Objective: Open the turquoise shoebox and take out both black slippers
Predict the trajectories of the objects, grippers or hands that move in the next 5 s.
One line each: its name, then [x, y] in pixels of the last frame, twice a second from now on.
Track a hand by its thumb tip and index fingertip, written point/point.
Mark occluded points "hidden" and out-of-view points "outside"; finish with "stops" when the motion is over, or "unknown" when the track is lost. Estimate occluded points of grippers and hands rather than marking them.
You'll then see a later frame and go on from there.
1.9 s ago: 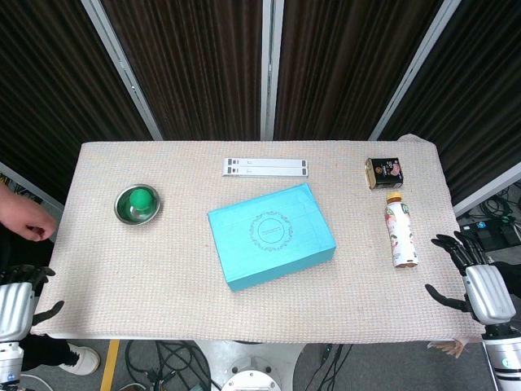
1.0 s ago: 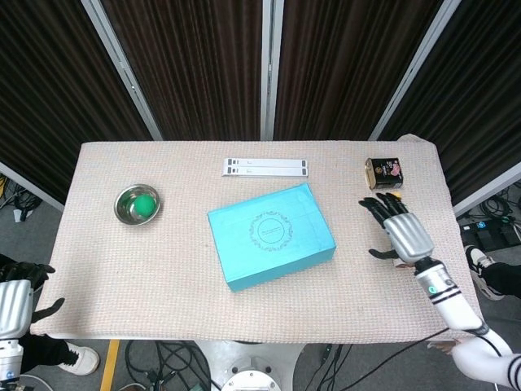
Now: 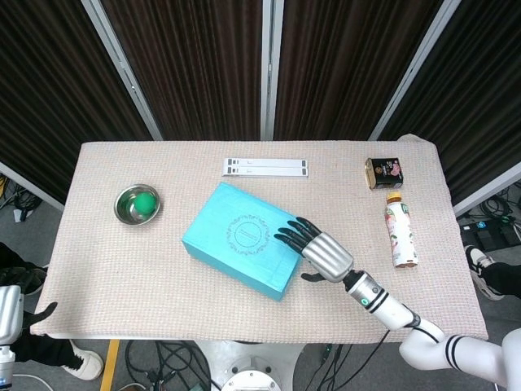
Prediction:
turquoise shoebox: [247, 240] [247, 240] [240, 236] [240, 225] [260, 202] stops
black slipper: hidden hidden hidden [255, 240] [261, 237] [262, 237] [262, 236] [262, 236] [262, 236] [259, 234] [262, 227]
left robot hand: [57, 303]/[45, 275] [54, 306]/[43, 279] [53, 307]/[43, 279] [55, 305]/[44, 277] [56, 303]/[46, 275] [61, 295]/[52, 267] [67, 290]/[60, 261] [70, 290]/[63, 262] [66, 293]/[59, 264] stops
right robot hand: [301, 275]/[274, 235] [305, 259]/[279, 225] [295, 246]/[282, 229] [300, 227]/[297, 209] [314, 194]/[326, 186] [315, 219]/[319, 185] [308, 241]/[302, 196] [294, 248]/[281, 212] [287, 242]/[275, 211] [283, 239]/[272, 211] [287, 228]/[278, 204]

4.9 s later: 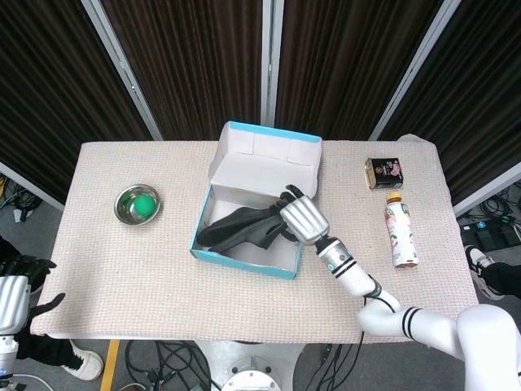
black slipper: [258, 230] [280, 215] [342, 201] [357, 195] [354, 194] [353, 194] [353, 194] [353, 194] [349, 195] stops
black slipper: [243, 226] [244, 226] [244, 226] [244, 226] [244, 226] [244, 226] [244, 226] [244, 226] [244, 219] [206, 195] [142, 212]
left robot hand: [64, 294]/[56, 266] [69, 287]/[62, 258] [77, 277]/[72, 248] [87, 268]/[84, 238] [132, 251]/[136, 219] [195, 236]/[209, 198] [220, 237]/[240, 201] [228, 235]/[243, 206] [224, 231]/[239, 200] [183, 213]/[195, 178] [124, 229]/[133, 195]
right robot hand: [282, 231]/[271, 207] [310, 216]/[305, 191] [367, 213]/[369, 186] [382, 218]/[387, 176] [391, 215]/[406, 161] [404, 209]/[429, 149] [403, 210]/[426, 151] [407, 210]/[430, 152] [408, 210]/[432, 152] [405, 211]/[430, 152] [402, 216]/[423, 158]

